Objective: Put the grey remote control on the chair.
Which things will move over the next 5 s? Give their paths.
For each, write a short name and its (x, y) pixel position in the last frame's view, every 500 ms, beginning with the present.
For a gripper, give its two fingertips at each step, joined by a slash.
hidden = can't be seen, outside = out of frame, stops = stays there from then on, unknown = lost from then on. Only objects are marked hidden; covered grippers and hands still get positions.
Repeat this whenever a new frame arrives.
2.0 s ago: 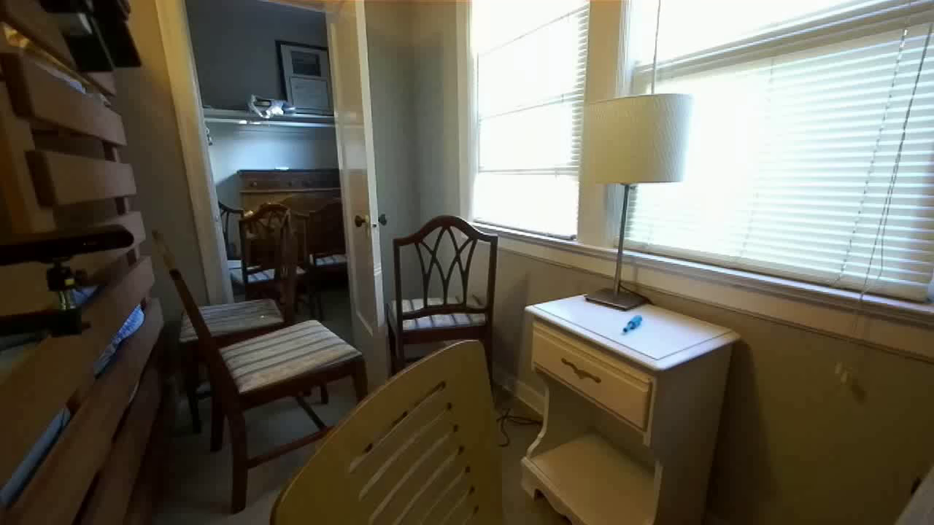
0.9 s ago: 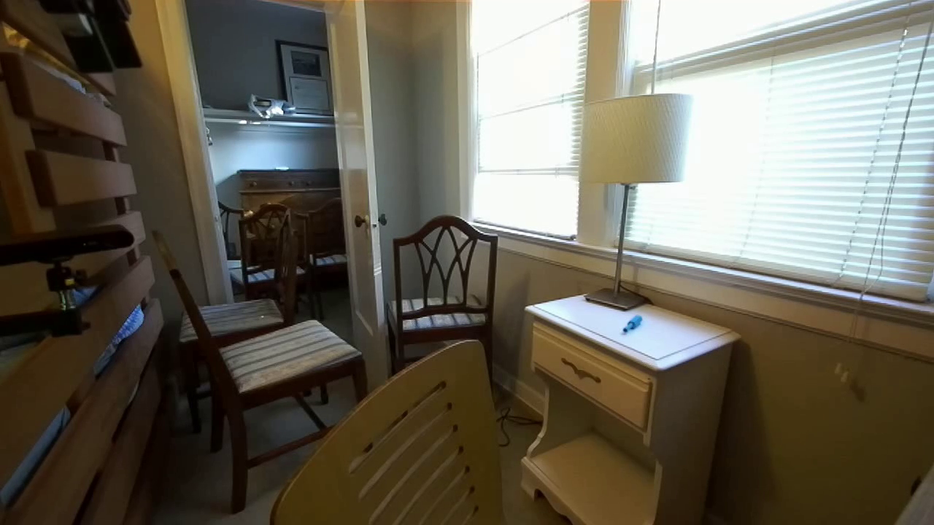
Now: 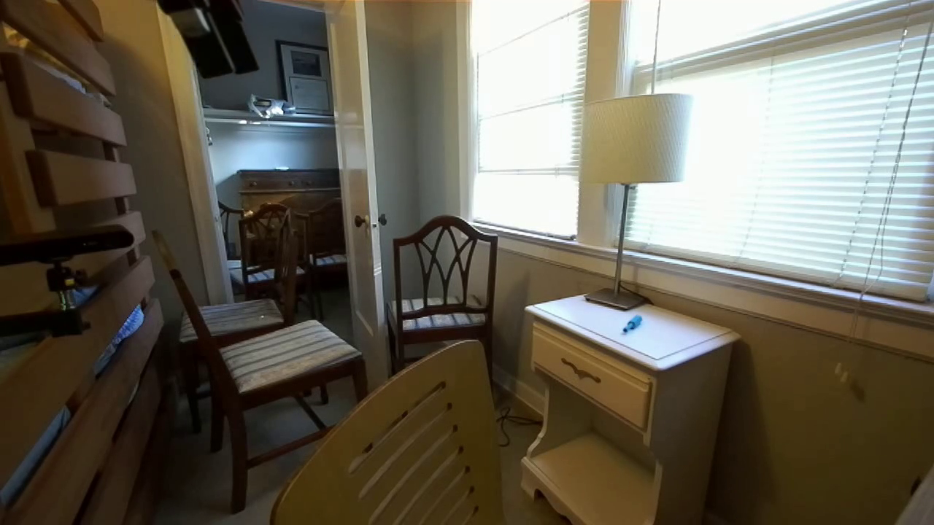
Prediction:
gripper: (222, 77)/(248, 74) (277, 94)/(301, 85) (287, 101)/(313, 88) (367, 107)/(381, 106) (627, 129)/(551, 135) outside/(753, 162) outside/(805, 148) outside/(903, 190) outside outside outside/(907, 423)

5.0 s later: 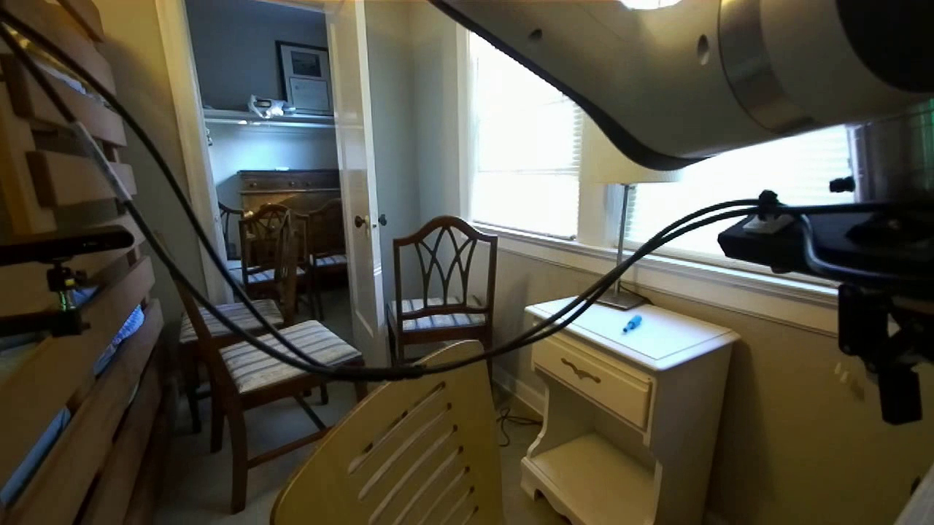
grey remote control: hidden hidden hidden hidden hidden hidden hidden hidden hidden (810, 521) (758, 474)
gripper: outside/(907, 423) outside/(893, 482) outside outside outside outside outside outside outside outside (797, 484)/(741, 449)

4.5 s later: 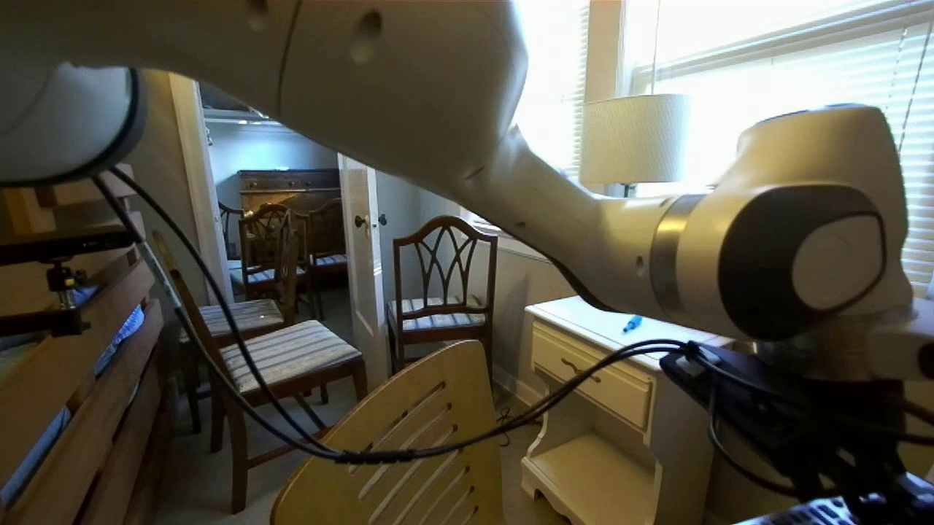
grey remote control: (810, 521) (754, 470) (699, 420) (647, 445) (595, 470) (545, 494) (535, 510) (527, 522) hidden hidden hidden
gripper: outside/(818, 523) (789, 479)/(735, 444) (735, 434)/(686, 409) (709, 447)/(662, 422) (603, 465)/(568, 442) (564, 511)/(532, 482) outside/(517, 523) outside/(515, 523) outside outside outside

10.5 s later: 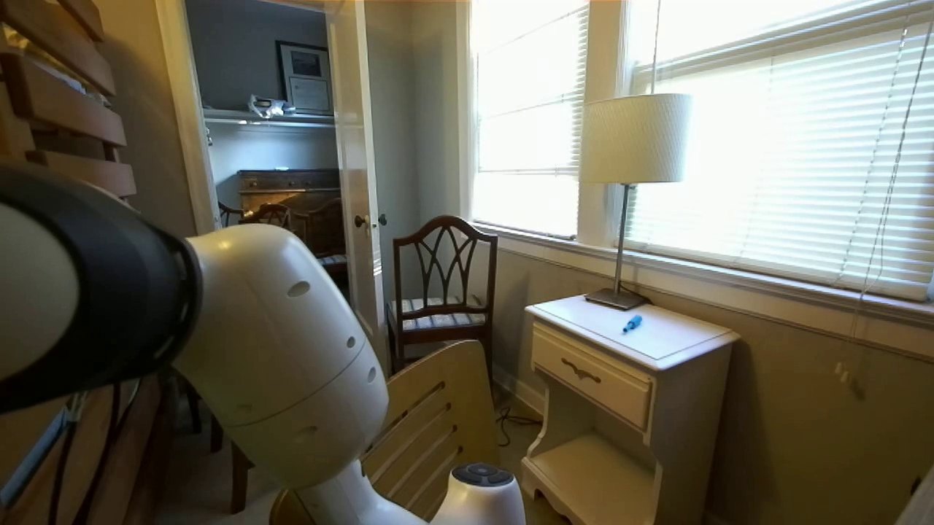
gripper: outside outside outside outside outside outside outside outside outside (646, 521)/(565, 482) (568, 357)/(499, 353)

